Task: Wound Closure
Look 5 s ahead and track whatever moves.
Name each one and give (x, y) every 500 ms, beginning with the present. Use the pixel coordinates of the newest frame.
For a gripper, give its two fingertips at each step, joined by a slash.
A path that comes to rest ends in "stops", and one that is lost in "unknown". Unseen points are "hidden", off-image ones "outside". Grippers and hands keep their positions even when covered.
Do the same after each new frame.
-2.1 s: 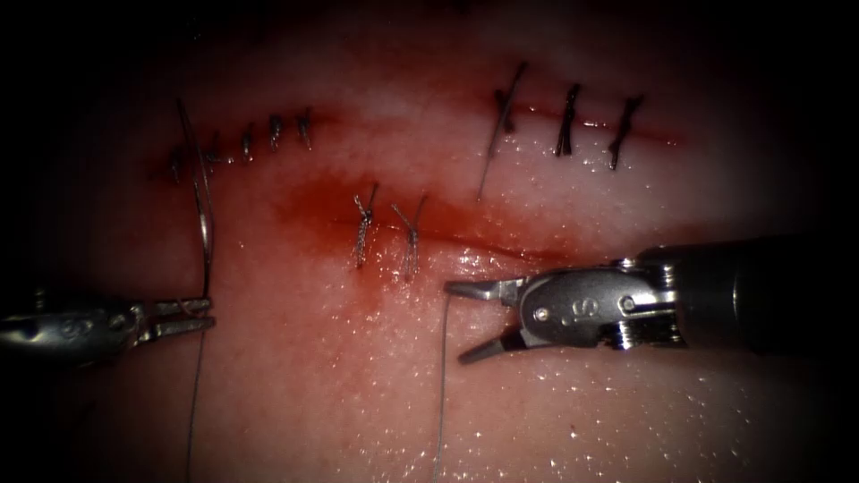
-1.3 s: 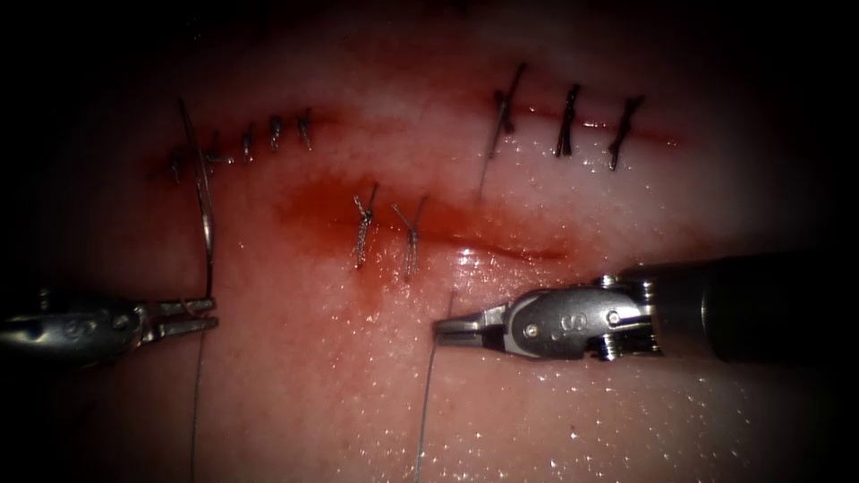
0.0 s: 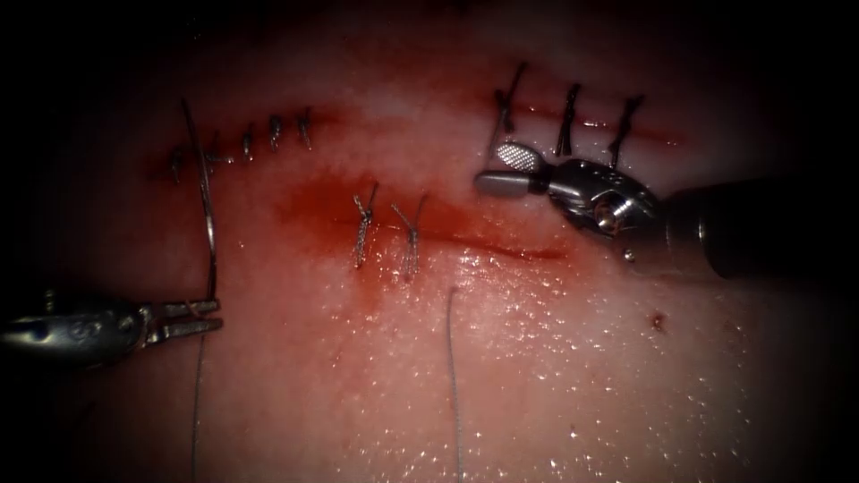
curved suture needle: (209, 237) (207, 231) (179, 239) (166, 270) (192, 298) (192, 298) (190, 288) stops
gray suture thread: (301, 329) (299, 329) (288, 318) (274, 309) (274, 309) (274, 309) (279, 302) (303, 290) (339, 278) (326, 268) (294, 281)
left gripper: (219, 305)/(221, 323) (219, 291)/(221, 309) (187, 288)/(191, 311) (138, 280)/(150, 331) (144, 311)/(149, 384) (199, 408)/(168, 462) (240, 351)/(226, 376) (274, 229)/(276, 240) (318, 88)/(325, 100) (273, 76)/(278, 95) (87, 186)/(80, 234)
right gripper: (499, 149)/(476, 180) (466, 161)/(463, 170) (470, 150)/(462, 177) (500, 148)/(487, 204) (529, 169)/(521, 232) (528, 172)/(518, 235) (523, 174)/(515, 242) (478, 195)/(473, 265) (404, 228)/(403, 297) (416, 250)/(416, 314) (418, 281)/(427, 347)

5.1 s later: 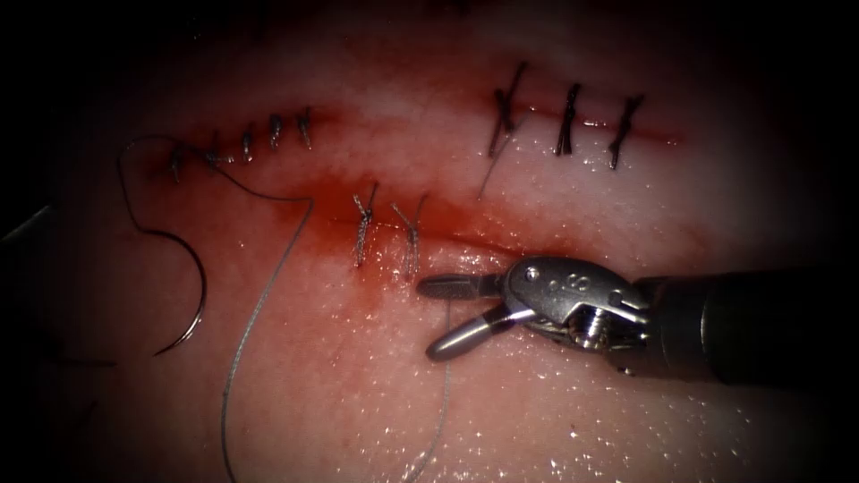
gray suture thread: (287, 283) (287, 283) (286, 282) (284, 266) (314, 209) (355, 195) (352, 193) (355, 196) (350, 194) (343, 188) (341, 186)
left gripper: (50, 208)/(40, 262) (167, 341)/(156, 384) (259, 433)/(250, 461) (256, 328)/(259, 337) (282, 154)/(286, 171) (374, 151)/(378, 168) (399, 209)/(403, 223) (405, 248)/(409, 261) (394, 223)/(398, 236) (404, 187)/(408, 200) (408, 183)/(412, 196)
right gripper: (419, 287)/(429, 354) (424, 287)/(435, 354) (427, 288)/(439, 355) (424, 284)/(435, 349) (424, 260)/(431, 306) (380, 279)/(381, 295) (394, 192)/(386, 231) (421, 150)/(405, 223) (412, 191)/(406, 255) (379, 227)/(386, 285) (366, 237)/(381, 288)

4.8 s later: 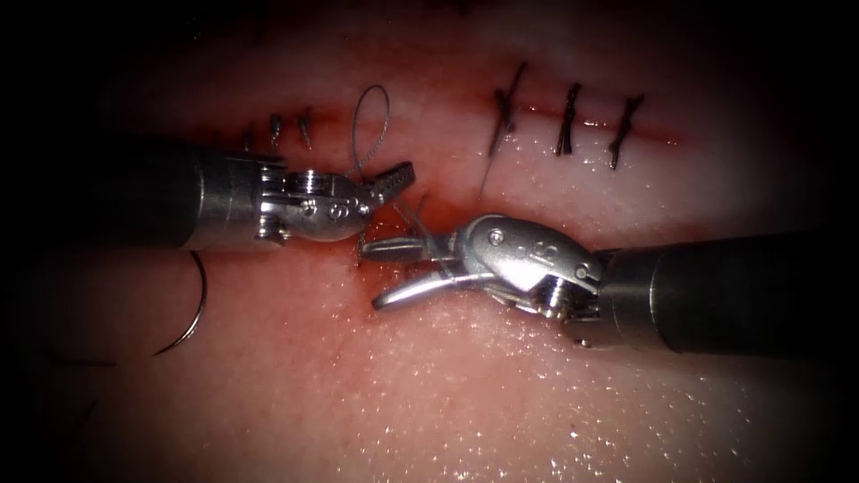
gray suture thread: (338, 185) (345, 186) (352, 193) (357, 189) (364, 180) (360, 166) (351, 160) (340, 151) (339, 136) (331, 139) (322, 140)
left gripper: (409, 165)/(413, 178) (405, 211)/(409, 223) (434, 244)/(438, 255) (446, 221)/(451, 232) (460, 203)/(466, 213) (464, 172)/(468, 184) (444, 136)/(448, 148) (448, 40)/(452, 53) outside outside outside
right gripper: (360, 250)/(374, 303) (374, 217)/(391, 266) (438, 170)/(428, 237) (475, 153)/(452, 196) (505, 149)/(481, 185) (494, 126)/(468, 157) (468, 156)/(459, 168) (458, 213)/(451, 221) (458, 251)/(451, 259) (457, 284)/(449, 292) (453, 293)/(445, 302)

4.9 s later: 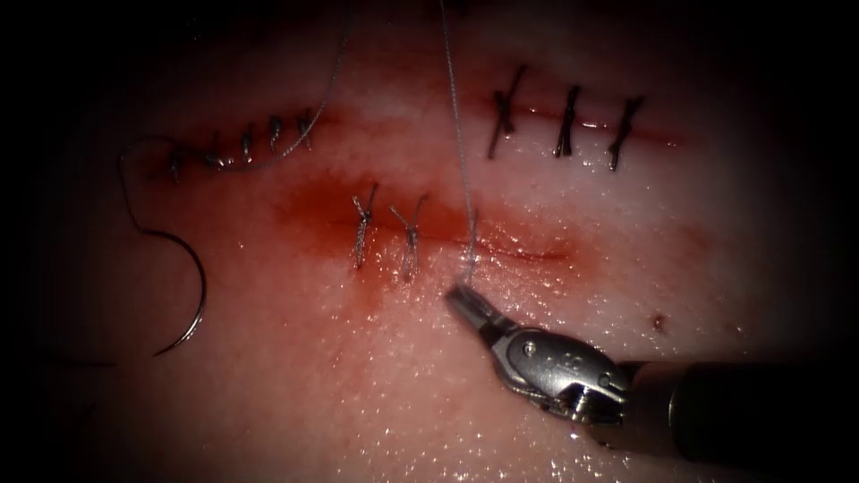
gray suture thread: (322, 138) (319, 145) (319, 150) (328, 157) (344, 173) (350, 177) (356, 180) (362, 184) (365, 179) (361, 183) (355, 186)
left gripper: outside outside outside outside (352, 60)/(357, 76) (368, 100)/(373, 115) (385, 139)/(389, 153) (401, 178)/(405, 192) (433, 151)/(437, 164) (428, 154)/(432, 168) (415, 164)/(419, 178)
right gripper: (456, 286)/(448, 295) (442, 321)/(432, 330) (435, 333)/(425, 343) (435, 352)/(417, 377) (442, 380)/(429, 409) (431, 316)/(424, 339) (421, 252)/(418, 270) (411, 188)/(412, 200) (432, 258)/(439, 268) (425, 282)/(457, 313) (420, 304)/(462, 337)

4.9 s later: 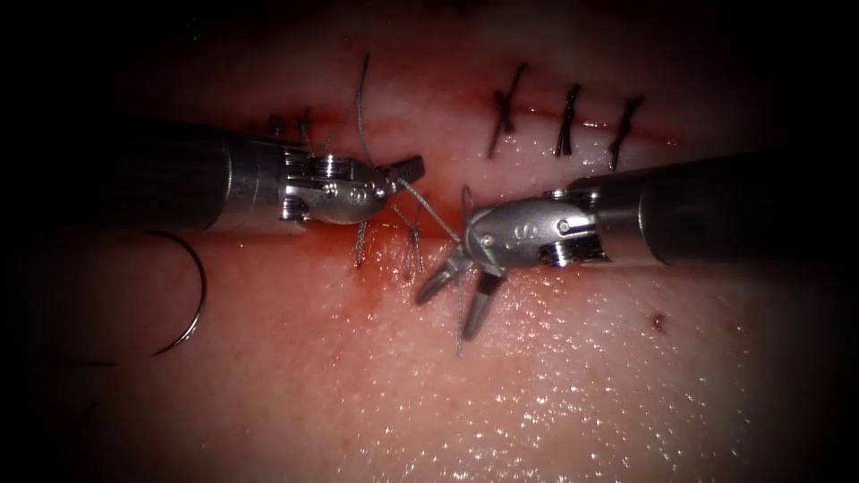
gray suture thread: (357, 184) (347, 194) (331, 219) (321, 263) (310, 286) (297, 297) (303, 294) (307, 293) (326, 303) (329, 261) (351, 236)
left gripper: (420, 157)/(424, 172) (395, 190)/(399, 205) (365, 271)/(369, 284) (331, 388)/(337, 401) (303, 445)/(310, 457) outside outside outside (361, 433)/(365, 452) (407, 290)/(412, 310) (417, 173)/(421, 193)
right gripper: (419, 301)/(466, 338) (427, 318)/(447, 333) (436, 310)/(444, 317) (464, 252)/(472, 259) (481, 209)/(487, 217) (481, 211)/(487, 219) (479, 196)/(484, 206) (480, 184)/(483, 195) (495, 137)/(496, 186) (470, 195)/(470, 217) (448, 240)/(448, 253)

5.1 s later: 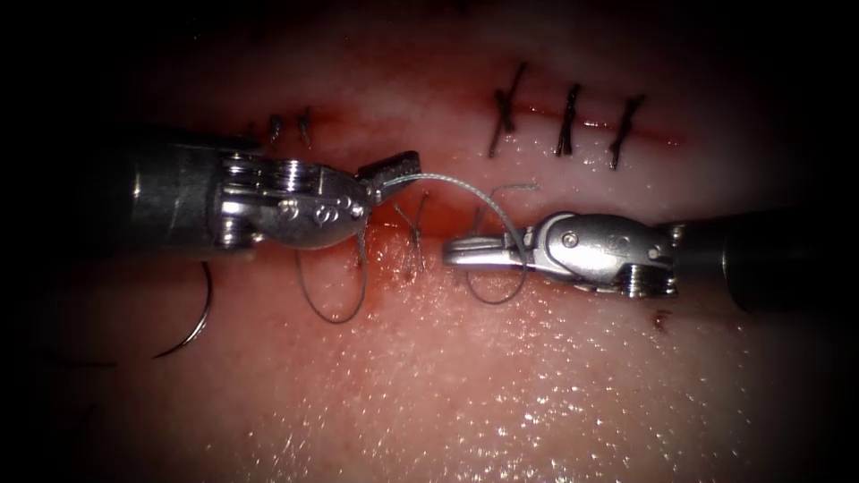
gray suture thread: (357, 232) (362, 233) (357, 229) (358, 238) (358, 240) (355, 241) (352, 242) (347, 224) (343, 192) (344, 166) (337, 153)
left gripper: (416, 153)/(420, 173) (428, 160)/(432, 178) (449, 217)/(453, 230) (465, 261)/(471, 273) (466, 274)/(472, 286) (461, 277)/(467, 290) (456, 281)/(461, 293) (448, 206)/(454, 218) (440, 80)/(445, 92) outside outside
right gripper: (444, 247)/(444, 260) (434, 241)/(435, 255) (434, 168)/(430, 180) (471, 163)/(455, 182) (496, 192)/(486, 206) (486, 192)/(480, 203) (469, 184)/(464, 193) (463, 196)/(458, 205) (464, 220)/(460, 231) (459, 266)/(456, 279) (454, 282)/(451, 295)

